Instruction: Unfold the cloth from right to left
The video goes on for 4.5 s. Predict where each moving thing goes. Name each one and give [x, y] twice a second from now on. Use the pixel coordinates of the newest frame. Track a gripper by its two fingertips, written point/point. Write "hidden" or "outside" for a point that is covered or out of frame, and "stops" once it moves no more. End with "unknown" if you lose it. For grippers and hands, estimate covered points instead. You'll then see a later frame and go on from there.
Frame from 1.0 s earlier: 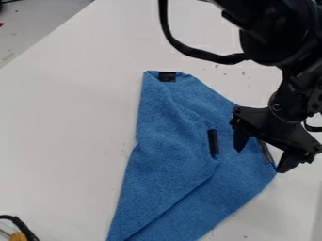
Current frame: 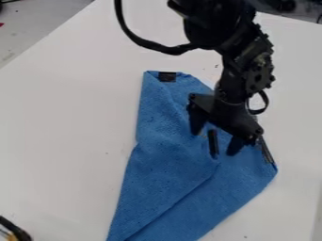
blue cloth: [190, 162] [190, 162] [190, 162] [190, 162] [187, 161] [177, 161] [168, 161] [161, 161] [157, 160] [153, 159]
black robot gripper: [195, 135]/[229, 155] [198, 142]/[224, 156] [204, 144]/[223, 155] [206, 148]/[216, 152] [188, 147]/[193, 148] [141, 141]/[146, 142] [94, 135]/[98, 136] [60, 125]/[72, 129] [36, 113]/[59, 121] [16, 104]/[49, 115]

